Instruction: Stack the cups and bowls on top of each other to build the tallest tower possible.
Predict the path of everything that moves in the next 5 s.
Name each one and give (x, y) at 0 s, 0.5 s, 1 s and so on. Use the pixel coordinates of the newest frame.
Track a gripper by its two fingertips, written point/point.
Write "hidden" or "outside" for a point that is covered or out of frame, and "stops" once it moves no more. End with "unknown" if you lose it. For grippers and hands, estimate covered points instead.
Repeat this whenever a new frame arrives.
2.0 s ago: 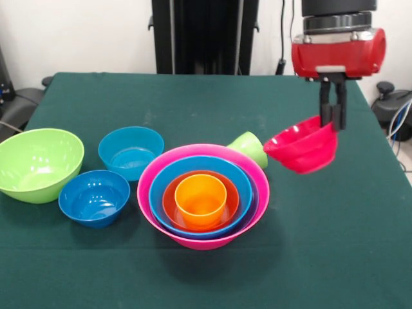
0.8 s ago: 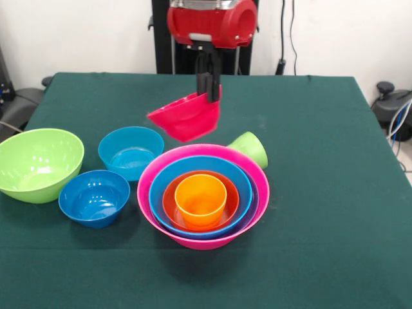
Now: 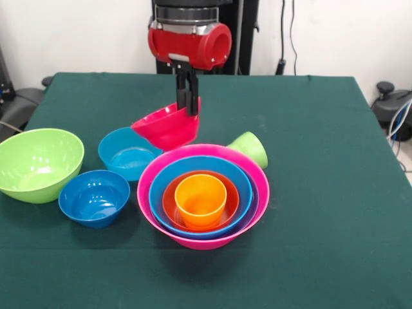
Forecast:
small crimson bowl: (168, 125) (183, 137) (191, 150) (183, 159) (174, 161) (178, 161) (192, 161) (201, 161) (203, 162) (205, 162) (209, 155)
orange cup: (200, 201) (200, 201) (200, 201) (200, 201) (200, 201) (205, 202) (214, 204) (218, 206) (219, 206) (219, 206) (203, 201)
gripper: (188, 113)/(188, 113) (203, 126)/(203, 126) (213, 138)/(213, 138) (211, 152)/(211, 152) (202, 159)/(202, 159) (205, 162)/(205, 162) (225, 161)/(225, 161) (236, 159)/(236, 159) (237, 159)/(237, 159) (239, 158)/(239, 158) (238, 144)/(238, 144)

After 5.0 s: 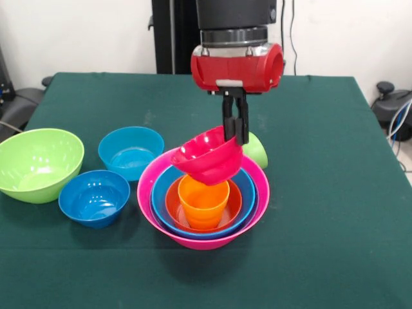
small crimson bowl: (209, 155) (190, 143) (180, 143) (189, 152) (194, 162) (199, 174) (202, 180) stops
gripper: (238, 144)/(238, 144) (221, 126)/(221, 126) (203, 125)/(203, 125) (213, 139)/(213, 139) (219, 147)/(219, 147) (225, 163)/(208, 160) (229, 165)/(203, 161) (231, 165)/(205, 161) (230, 145)/(203, 140) (221, 77)/(190, 73) (221, 34)/(187, 32)

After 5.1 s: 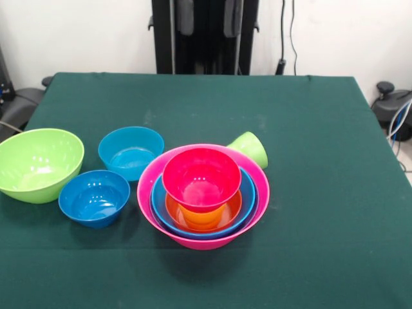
gripper: (227, 31)/(193, 30) (271, 39)/(236, 39) (298, 50)/(263, 50) (278, 87)/(246, 83) (258, 123)/(229, 117) (258, 138)/(234, 131) (268, 139)/(245, 131) (265, 137)/(244, 129) (260, 136)/(239, 128) (260, 142)/(240, 133) (254, 148)/(235, 139)

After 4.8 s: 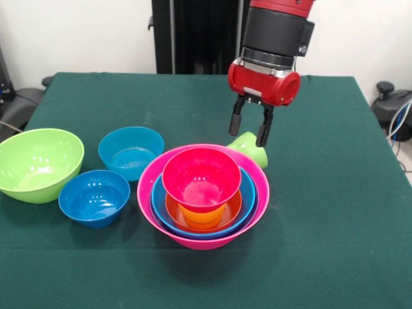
gripper: (258, 145)/(238, 136) (253, 149)/(234, 139) (253, 144)/(235, 134) (279, 137)/(260, 128) (294, 136)/(276, 128) (280, 136)/(263, 126) (245, 133)/(231, 122) (238, 133)/(225, 121) (248, 134)/(235, 122) (241, 137)/(230, 125) (234, 141)/(223, 129)

